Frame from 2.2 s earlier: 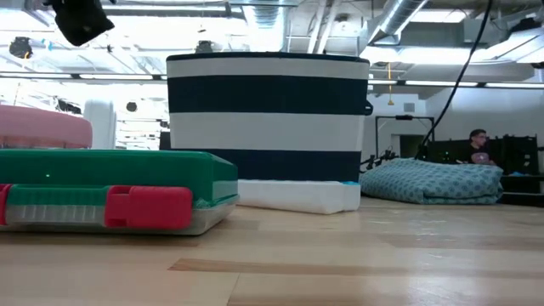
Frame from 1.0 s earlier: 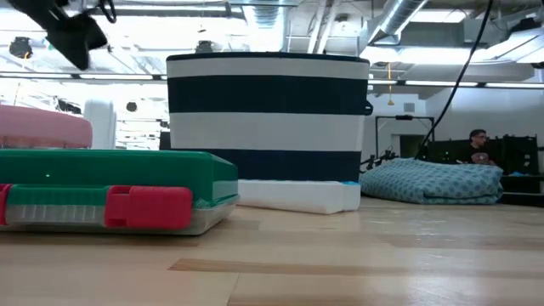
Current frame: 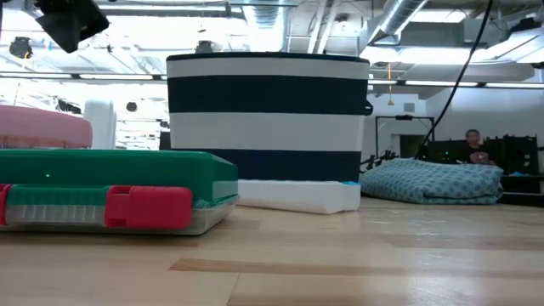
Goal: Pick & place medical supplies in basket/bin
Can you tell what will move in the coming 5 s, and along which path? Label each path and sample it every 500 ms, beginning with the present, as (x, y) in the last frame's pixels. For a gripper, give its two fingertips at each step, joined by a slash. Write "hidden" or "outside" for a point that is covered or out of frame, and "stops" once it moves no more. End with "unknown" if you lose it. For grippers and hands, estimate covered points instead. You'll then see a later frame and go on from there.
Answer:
robot's left gripper: (69, 49)/outside (57, 48)/outside (75, 38)/outside (74, 74)/outside (14, 76)/outside outside outside outside outside outside outside
robot's right gripper: outside outside outside outside outside outside outside/(311, 5) outside/(311, 5) outside/(315, 7) stops

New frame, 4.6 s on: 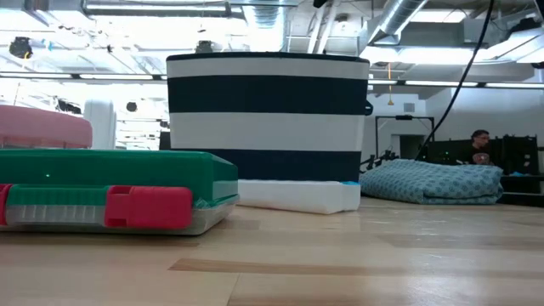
green-lidded plastic case with red latches: (106, 191) (106, 191) (106, 191) (106, 191) (106, 191) (106, 191) (106, 191) (111, 192) (124, 192) (140, 192) (140, 192)
clear jar with pink lid and strap: (38, 156) (38, 156) (38, 156) (38, 156) (38, 156) (38, 156) (38, 156) (43, 154) (57, 152) (73, 156) (73, 156)
robot's left gripper: outside outside outside outside outside outside outside outside (90, 27)/(93, 25) outside (134, 3)/(138, 0)
robot's right gripper: outside/(316, 7) outside/(316, 6) outside/(314, 8) outside/(313, 13) outside/(310, 10) outside/(307, 8) outside/(307, 8) outside/(297, 3) outside/(301, 6) outside/(307, 8) (313, 0)/(311, 10)

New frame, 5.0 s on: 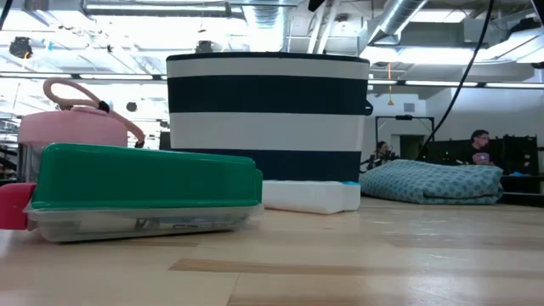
robot's left gripper: (134, 3)/(138, 0) (116, 32)/(141, 17) (66, 55)/(93, 38) (66, 57)/(92, 41) (56, 73)/(84, 55) (62, 74)/(89, 57) (59, 76)/(88, 61) (56, 90)/(85, 76) (57, 92)/(85, 79) (64, 90)/(77, 85) (62, 90)/(71, 86)
robot's right gripper: (313, 0)/(311, 10) outside/(312, 4) outside/(313, 1) outside/(312, 1) outside outside outside outside outside outside outside

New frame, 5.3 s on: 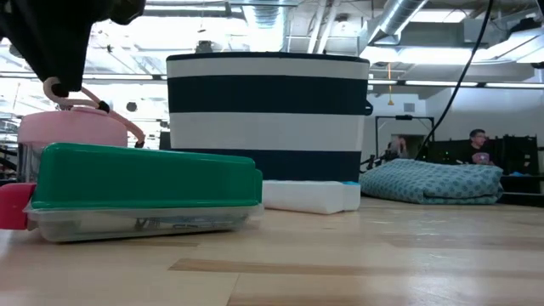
clear jar with pink lid and strap: (73, 156) (73, 156) (73, 156) (73, 156) (116, 155) (152, 109) (167, 44) (180, 30) (209, 47) hidden hidden
robot's left gripper: (60, 97)/(70, 93) (62, 104)/(68, 101) (82, 99)/(82, 99) (142, 31)/(142, 31) (150, 11)/(150, 11) outside outside outside outside (237, 9)/(237, 9) (247, 66)/(247, 66)
robot's right gripper: outside outside outside outside outside outside outside/(294, 8) (284, 7)/(287, 15) (258, 10)/(269, 24) (270, 32)/(281, 43) (275, 37)/(286, 47)

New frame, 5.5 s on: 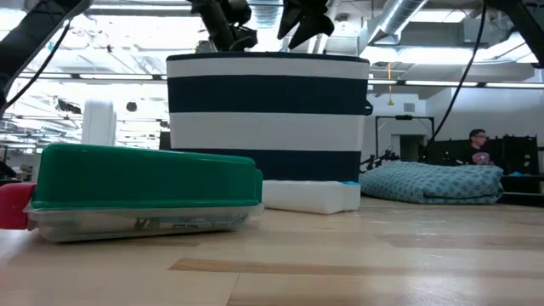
robot's left gripper: (246, 85)/(247, 84) (236, 74)/(240, 71) outside outside (160, 14)/outside (154, 10)/outside (148, 35)/(142, 10) (92, 61)/(77, 34) (76, 46)/(55, 14) (71, 45)/(48, 12) (72, 46)/(49, 15)
robot's right gripper: (278, 39)/(288, 49) (277, 39)/(288, 49) (277, 39)/(288, 48) (268, 12)/(279, 24) outside outside outside outside (177, 56)/(225, 96) (171, 81)/(183, 91) (138, 38)/(148, 50)

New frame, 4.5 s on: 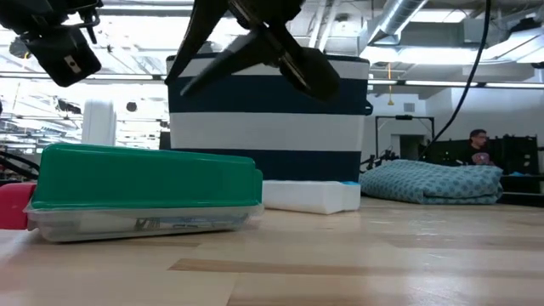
robot's left gripper: (71, 45)/(48, 12) (72, 46)/(49, 15) (88, 69)/(68, 39) (83, 91)/(58, 58) (83, 94)/(57, 60) (81, 95)/(58, 59) (84, 86)/(60, 46) (84, 86)/(60, 48) (85, 86)/(61, 47) (94, 63)/(77, 16) outside
robot's right gripper: (171, 81)/(183, 91) (138, 38)/(148, 50) (125, 1)/(174, 57) outside/(198, 82) outside/(191, 61) outside/(204, 7) (108, 67)/(106, 133) outside/(82, 53) outside outside outside

